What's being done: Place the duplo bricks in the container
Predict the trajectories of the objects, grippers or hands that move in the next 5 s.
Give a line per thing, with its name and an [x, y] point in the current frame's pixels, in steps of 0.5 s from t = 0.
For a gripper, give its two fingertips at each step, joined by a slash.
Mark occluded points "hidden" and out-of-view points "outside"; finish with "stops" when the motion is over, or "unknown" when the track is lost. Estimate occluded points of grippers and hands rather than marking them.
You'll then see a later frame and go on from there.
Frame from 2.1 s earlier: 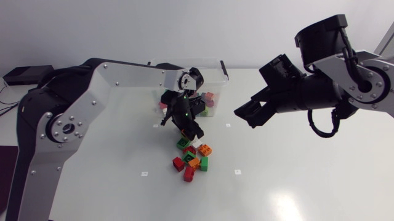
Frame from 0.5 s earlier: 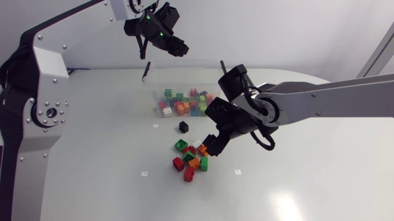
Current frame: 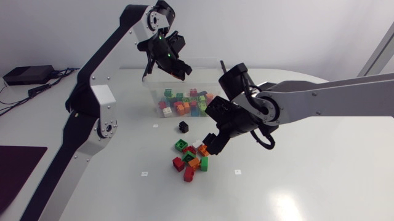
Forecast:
orange duplo brick: [177, 74] [179, 95] [178, 99] [178, 100] [178, 100] [178, 100] [178, 100] hidden hidden hidden hidden
orange duplo brick: [205, 150] [205, 150] [205, 150] hidden hidden hidden [212, 133] [223, 110] [218, 95] [213, 81] [208, 72]
robot's left gripper: [177, 78]/[183, 80] [165, 56]/[182, 62] [157, 70]/[178, 74] [152, 78]/[174, 84] [150, 95]/[170, 106] [160, 114]/[177, 130] [170, 119]/[184, 137] [172, 124]/[184, 141] [174, 123]/[186, 139] [176, 121]/[187, 133] [182, 127]/[187, 132]
robot's right gripper: [205, 147]/[219, 130] [205, 144]/[219, 126] [203, 148]/[217, 130] [202, 161]/[216, 144] [200, 156]/[213, 141] [206, 157]/[212, 150] [213, 141]/[219, 136] [224, 117]/[231, 112] [223, 101]/[230, 95] [215, 83]/[222, 78] [207, 79]/[214, 74]

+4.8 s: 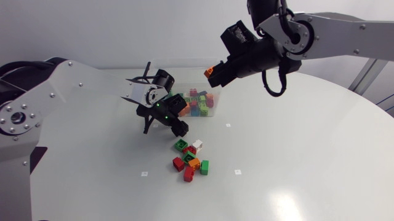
orange duplo brick: [210, 73] [205, 71] [200, 68] [204, 88] [209, 106] [211, 110] [211, 110] hidden hidden hidden [211, 110]
black duplo brick: [183, 127] [181, 116] [178, 105] [171, 79] [166, 60] [168, 61] [172, 72] [173, 88] [174, 104] [174, 110] [174, 110]
green duplo brick: [204, 168] [204, 168] [204, 168] [204, 168] [204, 168] [204, 168] [204, 168] [204, 168] [204, 168] [203, 169] [206, 155]
robot's left gripper: [179, 126]/[186, 135] [183, 127]/[187, 132] [177, 109]/[182, 114] [169, 92]/[175, 97] [161, 50]/[168, 55] [166, 60]/[172, 63] [163, 61]/[178, 68] [155, 57]/[172, 71] [152, 100]/[166, 116] [149, 123]/[161, 143] [157, 144]/[167, 166]
robot's right gripper: [210, 81]/[217, 77] [205, 77]/[212, 73] [200, 75]/[206, 72] [199, 74]/[207, 70] [200, 71]/[217, 63] [205, 101]/[223, 88] [206, 154]/[218, 134] [207, 176]/[213, 153] [202, 181]/[206, 161] [205, 180]/[207, 171] [206, 165]/[209, 157]

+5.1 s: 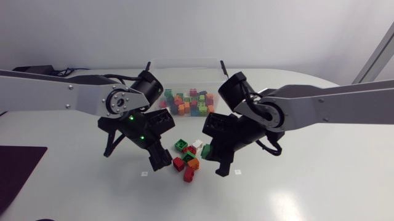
green duplo brick: [207, 152] [214, 139] [220, 113] [217, 79] [208, 70] [203, 68] [201, 95] [209, 95] [211, 97] [211, 97] hidden
red duplo brick: [179, 164] [179, 164] hidden hidden hidden hidden [157, 73] [160, 66] hidden [171, 104] [171, 104]
robot's left gripper: [159, 147]/[170, 168] [164, 157]/[177, 177] [170, 159]/[182, 176] [177, 163]/[181, 170] [171, 140]/[177, 147] [161, 104]/[168, 110] [154, 72]/[161, 78] [159, 64]/[166, 68] [165, 62]/[171, 65] [160, 63]/[177, 71] [144, 49]/[163, 64]
robot's right gripper: [208, 162]/[210, 153] [213, 150]/[216, 141] [219, 125]/[223, 117] [214, 89]/[220, 83] [204, 77]/[210, 73] [200, 77]/[206, 73] [196, 70]/[207, 64] [197, 70]/[214, 59] [207, 117]/[222, 101] [202, 146]/[215, 128] [192, 149]/[206, 133]

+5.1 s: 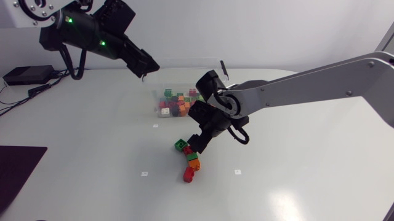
white duplo brick: hidden hidden hidden [211, 131] [223, 119] [222, 108] [215, 92] [208, 76] [204, 65] [196, 99] [188, 97]
robot's left gripper: [142, 56]/[160, 73] [140, 92]/[154, 113] [154, 119]/[164, 142] [161, 138]/[170, 160] [167, 141]/[176, 161] [173, 138]/[183, 158] [175, 137]/[185, 155] [182, 142]/[185, 149] [170, 122]/[175, 130] [161, 89]/[167, 96] [164, 64]/[171, 69]
robot's right gripper: [193, 149]/[206, 134] [196, 152]/[207, 139] [198, 147]/[203, 141] [211, 136]/[217, 130] [224, 124]/[230, 119] [223, 112]/[229, 106] [215, 95]/[222, 90] [205, 79]/[212, 75] [202, 73]/[209, 70] [197, 74]/[212, 67] [207, 85]/[224, 75]

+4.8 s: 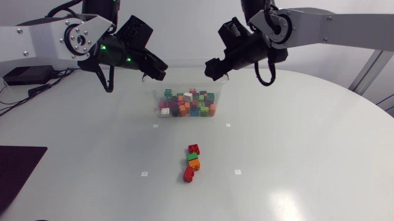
green duplo brick: hidden hidden [172, 69] [181, 102] [181, 102] [181, 102] hidden hidden hidden [181, 102] [181, 102]
green duplo brick: [192, 158] [192, 158] [192, 158] [192, 158] [192, 158] [192, 158] [192, 158] [193, 160] [200, 135] [205, 105] [203, 68]
orange duplo brick: [194, 165] [194, 165] [194, 165] [194, 165] [194, 165] [194, 165] [194, 165] [194, 166] [201, 141] [205, 112] [201, 73]
robot's left gripper: [160, 65]/[167, 70] [169, 62]/[176, 67] [171, 60]/[182, 66] [159, 58]/[176, 72] [146, 102]/[158, 124] [138, 119]/[148, 142] [133, 124]/[143, 147] [131, 124]/[141, 147] [140, 127]/[149, 152] [163, 145]/[168, 173] [170, 164]/[176, 190]
robot's right gripper: [204, 77]/[221, 68] [211, 105]/[227, 93] [209, 129]/[221, 112] [209, 159]/[213, 137] [202, 165]/[203, 143] [204, 177]/[199, 154] [199, 176]/[193, 154] [197, 176]/[193, 160] [200, 171]/[197, 157] [204, 116]/[207, 104] [199, 74]/[206, 64]

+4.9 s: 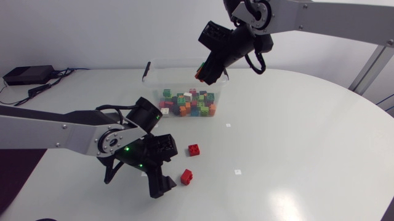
green duplo brick: [203, 68] hidden [196, 88] [200, 94] [201, 96] [201, 96] [201, 96] hidden hidden hidden hidden
orange duplo brick: [201, 75] [202, 63] [199, 90] [200, 101] [201, 102] [201, 102] [201, 102] [201, 102] hidden hidden [201, 102]
red duplo brick: [187, 177] [187, 177] [187, 177] [187, 176] [185, 174] [179, 162] [165, 137] [153, 118] [148, 108] [144, 97] [148, 74]
red duplo brick: [194, 150] [194, 150] [194, 150] [194, 150] [194, 150] [194, 150] [194, 150] [194, 150] [193, 150] [192, 151] [197, 129]
robot's left gripper: [169, 163]/[175, 190] [176, 161]/[184, 186] [177, 161]/[185, 186] [179, 163]/[190, 186] [182, 174]/[188, 187] [175, 163]/[179, 169] [160, 139]/[164, 144] [148, 122]/[152, 127] [143, 116]/[147, 121] [139, 107]/[143, 111] [145, 80]/[150, 83]
robot's right gripper: [198, 81]/[205, 70] [200, 62]/[208, 55] [196, 65]/[209, 55] [207, 60]/[224, 47] [216, 112]/[228, 93] [211, 144]/[214, 122] [205, 151]/[205, 130] [204, 158]/[200, 138] [197, 157]/[194, 141] [195, 156]/[193, 149] [199, 137]/[199, 129]

